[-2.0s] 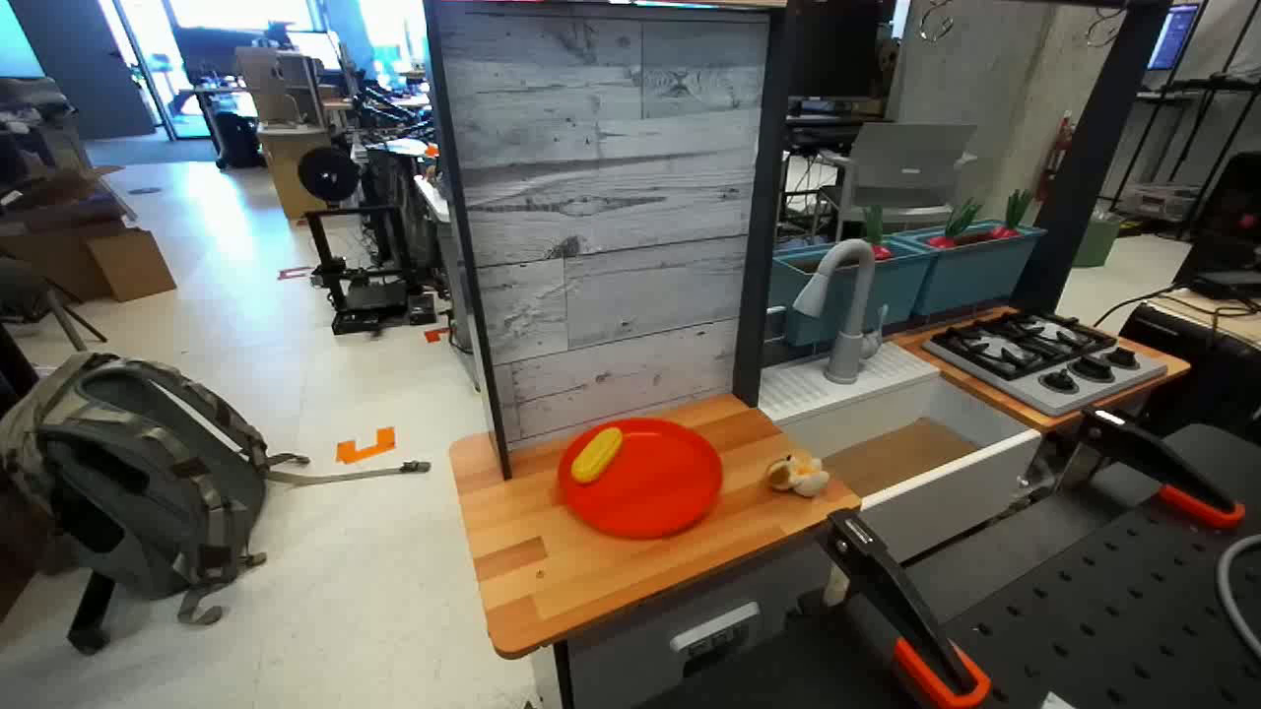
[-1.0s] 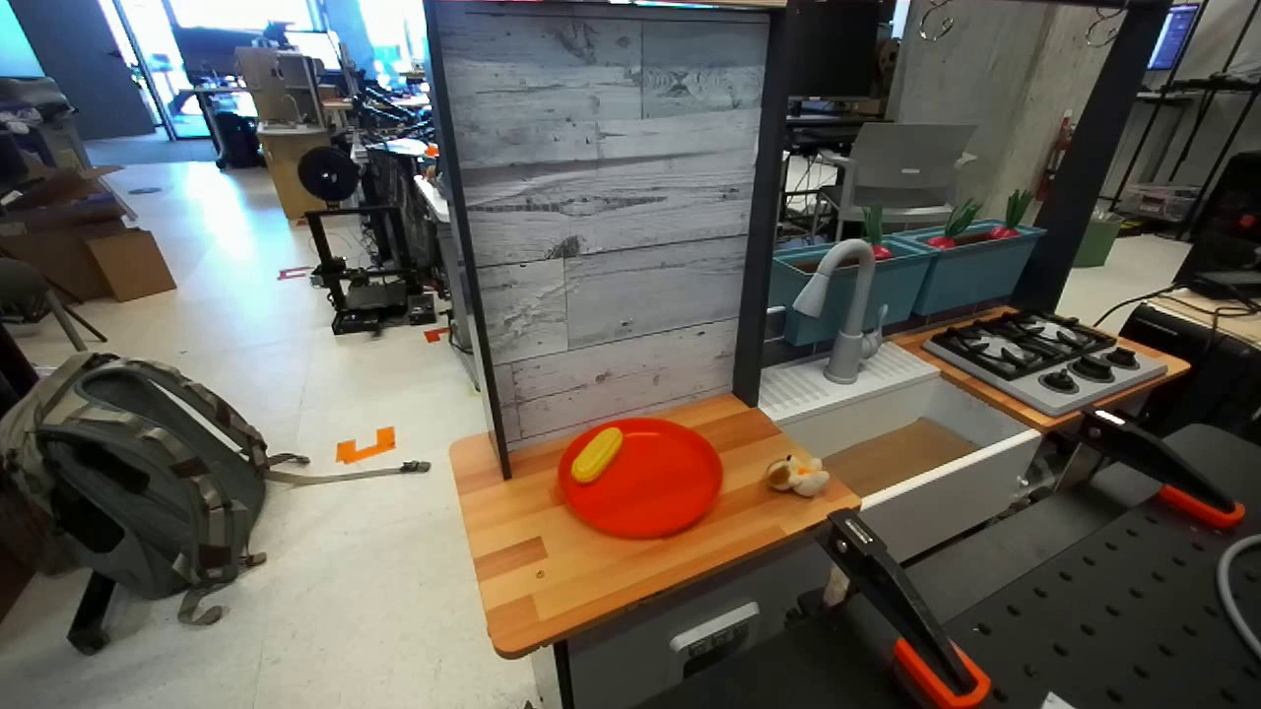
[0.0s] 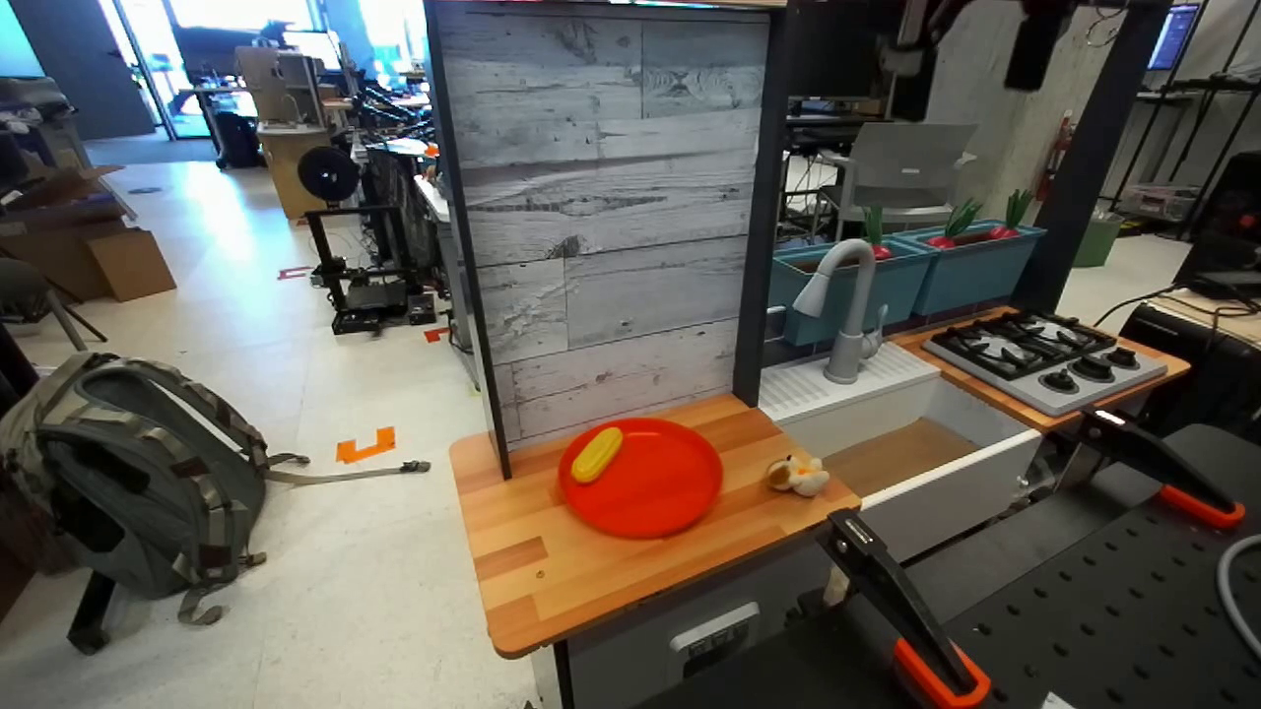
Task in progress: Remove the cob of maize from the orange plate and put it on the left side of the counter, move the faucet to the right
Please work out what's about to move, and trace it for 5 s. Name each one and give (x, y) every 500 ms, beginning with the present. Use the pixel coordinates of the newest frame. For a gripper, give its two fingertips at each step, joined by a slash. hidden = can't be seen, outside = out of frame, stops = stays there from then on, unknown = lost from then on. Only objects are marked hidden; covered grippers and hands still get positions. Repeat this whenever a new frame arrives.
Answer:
gripper: (1022, 85)/(918, 115) (896, 238)/(799, 254) (791, 322)/(707, 331) (714, 419)/(635, 426) (662, 449)/(583, 449) (655, 452)/(579, 447) (647, 456)/(587, 451) (647, 456)/(584, 451) (649, 462)/(591, 460) (627, 456)/(601, 455) (610, 438)/(586, 438)

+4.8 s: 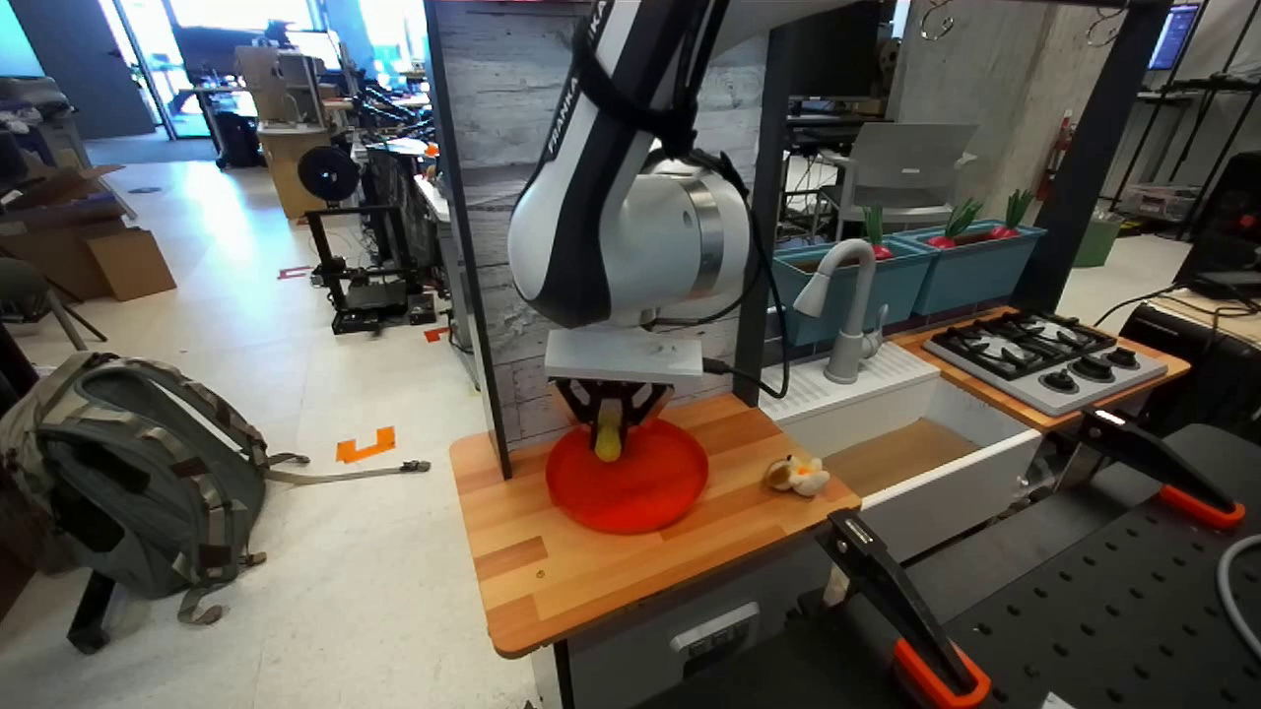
yellow corn cob: (609, 431) (573, 439) (546, 478) (548, 520) (555, 537) (554, 546) stops
gripper: (618, 446)/(595, 446) (586, 434)/(561, 436) (554, 486)/(527, 495) (562, 527)/(536, 541) (573, 545)/(549, 560) (586, 525)/(525, 560) (594, 506)/(516, 550) (587, 488)/(510, 531) (609, 455)/(530, 498) (705, 412)/(631, 447) (822, 398)/(754, 430)

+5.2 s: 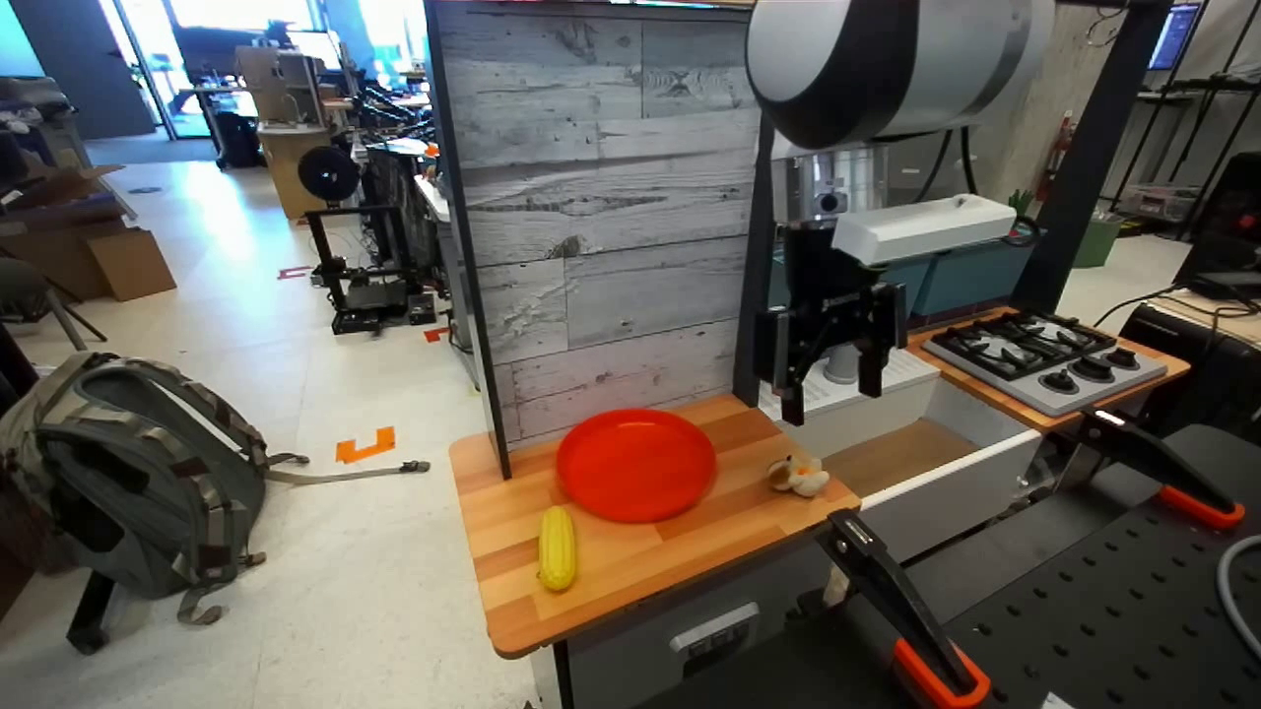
gripper: (868, 394)/(799, 421) (941, 379)/(861, 384) (969, 372)/(880, 358) (962, 344)/(875, 323) (962, 324)/(880, 299) (927, 303)/(851, 278) (910, 296)/(838, 270) (890, 299)/(823, 273) (866, 295)/(802, 268) (860, 293)/(801, 268) (840, 294)/(812, 282)

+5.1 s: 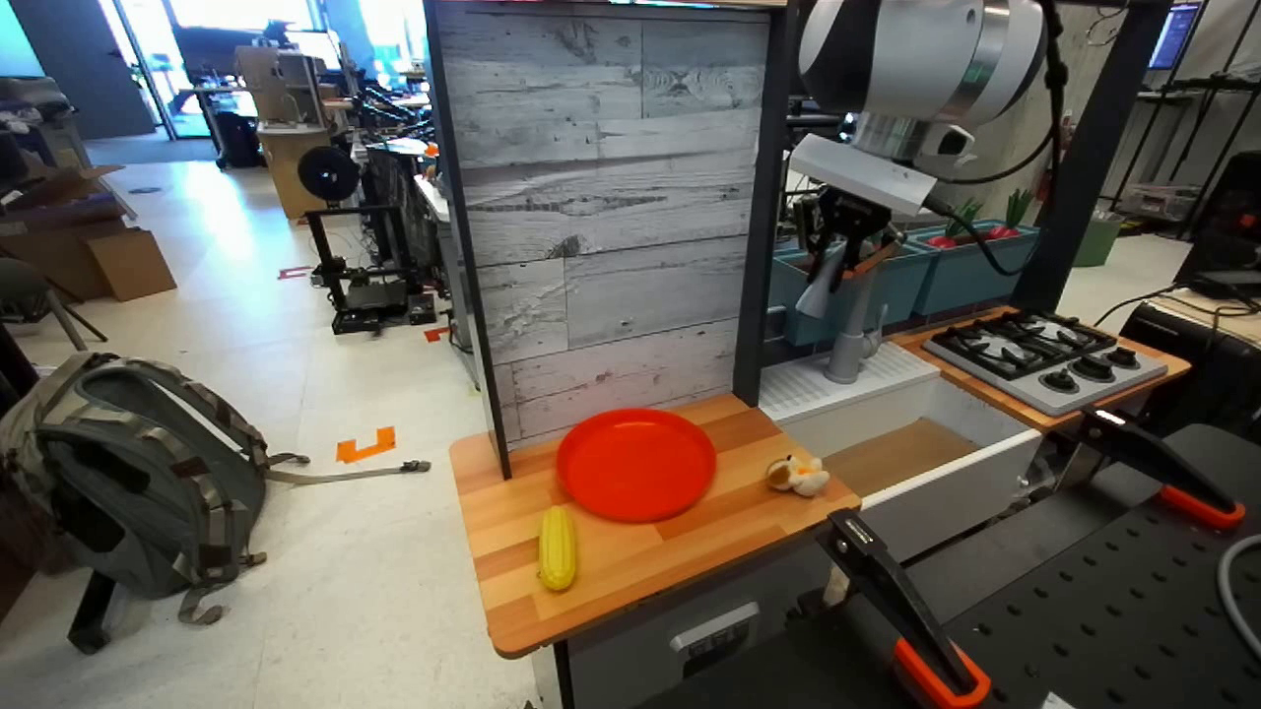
grey toy faucet: (841, 307) (841, 307) (841, 307) (843, 308) (850, 310) (858, 311) stops
gripper: (832, 291)/(812, 282) (842, 295)/(803, 278) (830, 294)/(811, 286) (831, 296)/(811, 288) (849, 301)/(827, 296) (876, 306)/(854, 303) (908, 310)/(885, 307) (964, 336)/(902, 333) (986, 354)/(912, 357) (937, 334)/(866, 344) (916, 301)/(847, 321)

